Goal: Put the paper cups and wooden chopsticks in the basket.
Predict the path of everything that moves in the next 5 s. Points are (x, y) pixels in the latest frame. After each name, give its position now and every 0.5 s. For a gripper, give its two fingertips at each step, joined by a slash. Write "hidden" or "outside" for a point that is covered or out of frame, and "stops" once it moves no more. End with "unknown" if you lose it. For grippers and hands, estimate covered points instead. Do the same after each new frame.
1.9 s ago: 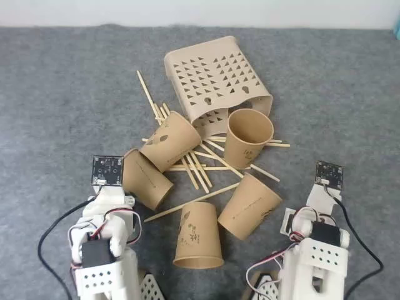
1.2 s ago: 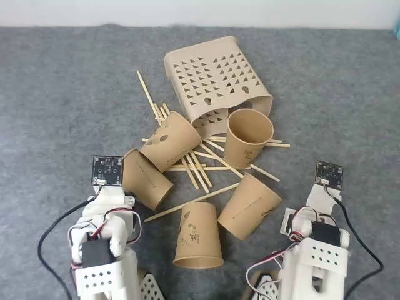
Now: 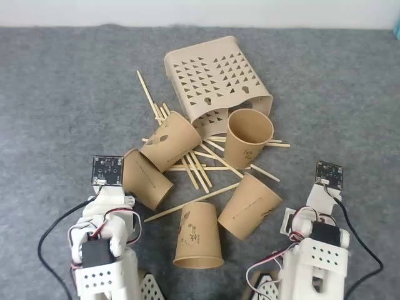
beige plastic basket: (217, 85) (217, 85) (217, 85) (217, 85) (217, 85) (217, 85) (218, 84) (214, 75) (211, 69) (211, 69) (211, 65)
brown paper cup: (171, 141) (170, 141) (169, 141) (169, 141) (169, 141) (170, 141) (171, 139) (164, 133) (156, 128) stops
brown paper cup: (248, 137) (248, 137) (248, 137) (248, 137) (248, 137) (246, 134) (248, 136) (249, 124) (266, 123) (291, 142) (302, 151)
left gripper: (120, 207)/(115, 207) (110, 196)/(105, 196) (99, 172)/(94, 172) (109, 147)/(104, 146) (182, 141)/(174, 136) (207, 136)/(191, 126) (208, 134)/(186, 117) (204, 126)/(183, 107) (197, 115)/(178, 96) (198, 118)/(178, 97) (202, 111)/(188, 91)
right gripper: (311, 218)/(306, 217) (306, 202)/(301, 201) (303, 193)/(298, 193) (311, 196)/(306, 195) (318, 195)/(313, 194) stops

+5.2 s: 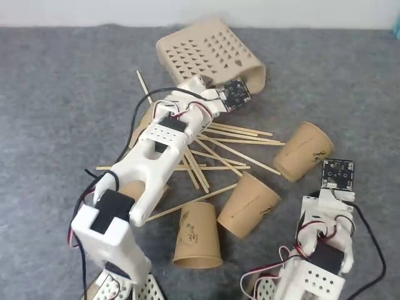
beige plastic basket: (211, 61) (210, 69) (212, 78) (227, 92) (227, 92) (227, 92) (228, 92) (227, 91) (222, 86) (232, 71) (263, 95)
brown paper cup: (159, 128) (157, 134) (155, 139) (153, 139) stops
brown paper cup: (138, 180) (130, 189) (125, 195) stops
left gripper: (202, 104)/(193, 84) (190, 84)/(178, 74) (178, 68)/(165, 65) (170, 66)/(153, 64) (155, 86)/(140, 86) (144, 99)/(128, 99) (156, 104)/(140, 103) (166, 107)/(149, 106) (165, 106)/(148, 107) (138, 99)/(123, 104) (138, 99)/(123, 104)
right gripper: (319, 192)/(314, 191) (319, 192)/(314, 191) (320, 190)/(315, 189) (324, 181)/(319, 181) (320, 155)/(314, 154) (306, 125)/(298, 121) (291, 114)/(279, 110) (276, 105)/(262, 101) (265, 99)/(258, 97) (255, 62)/(249, 62) (227, 57)/(221, 59)

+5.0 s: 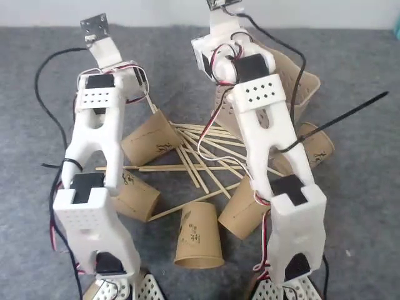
beige plastic basket: (263, 95) (262, 96) (262, 96) (262, 96) (263, 95) (263, 94) (263, 80) (248, 69) (227, 71) (226, 73) (224, 74)
left gripper: (138, 99)/(123, 104) (146, 91)/(132, 95) (185, 64)/(164, 62) (220, 62)/(196, 55) (225, 65)/(201, 57) (229, 67)/(206, 59) (219, 64)/(213, 62) (204, 62)/(199, 61) (188, 62)/(182, 61) (185, 64)/(180, 64) (182, 66)/(177, 66)
right gripper: (227, 57)/(221, 59) (276, 58)/(259, 58) (339, 83)/(327, 73) (322, 117)/(312, 108) (320, 117)/(311, 108) stops

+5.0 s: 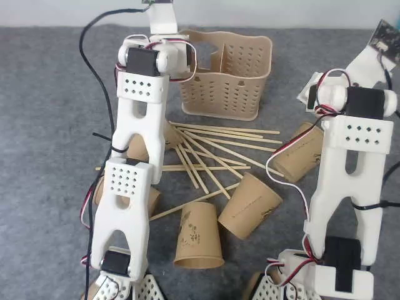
left gripper: (182, 66)/(177, 66) (181, 61)/(167, 62) (157, 62)/(141, 64) (116, 81)/(99, 84) (107, 136)/(91, 138) (103, 168)/(88, 171) (115, 173)/(100, 174) (136, 173)/(121, 169) (130, 160)/(114, 159) (92, 160)/(77, 164) (76, 161)/(62, 166)
right gripper: (317, 116)/(309, 108) (314, 120)/(305, 112) (314, 121)/(304, 113) (329, 129)/(314, 124) (333, 130)/(317, 134) (333, 131)/(320, 138) (341, 131)/(329, 134) (346, 134)/(333, 135) (315, 133)/(300, 135) (239, 134)/(222, 140) (188, 138)/(170, 148)

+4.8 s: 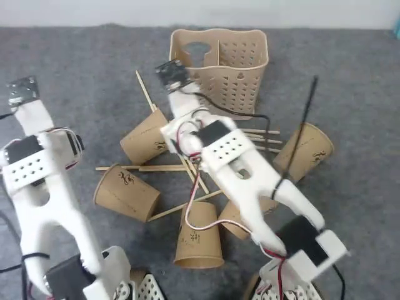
brown paper cup: (150, 137) (145, 137) (136, 138) (143, 128) (185, 62) (244, 22) (266, 16) (253, 26) (230, 20) (208, 32) (241, 27)
right gripper: (194, 137)/(176, 147) (179, 139)/(163, 150) (167, 142)/(159, 148) (169, 130)/(164, 135) (199, 58)/(194, 63) (244, 17)/(237, 22) (266, 2)/(260, 5) (261, 11)/(256, 16) (236, 1)/(230, 6) (214, 8)/(208, 13) (256, 0)/(248, 4)

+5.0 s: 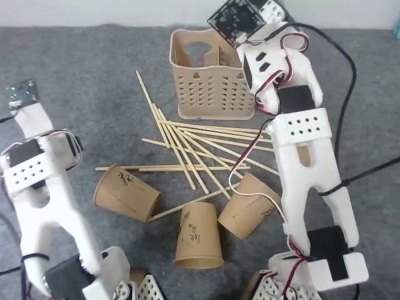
brown paper cup: (241, 27) (240, 34) (240, 37) (241, 35) (233, 32) (237, 37) (242, 41) (244, 43) (249, 40) (253, 36) (253, 37)
left gripper: (76, 162)/(62, 167) (76, 162)/(62, 167) (76, 162)/(62, 167) (76, 162)/(62, 167) (76, 162)/(62, 167) (86, 152)/(72, 157) (95, 142)/(81, 146) (148, 109)/(132, 111) (200, 75)/(184, 75) (216, 67)/(200, 66) (217, 68)/(202, 67)
right gripper: (256, 0)/(248, 4) (256, 4)/(249, 10) (256, 8)/(247, 15) (248, 9)/(241, 16) (232, 7)/(228, 13) (290, 11)/(286, 15) (348, 14)/(343, 17) (354, 78)/(349, 77) (335, 124)/(330, 122) (329, 127)/(324, 127) (323, 127)/(319, 127)

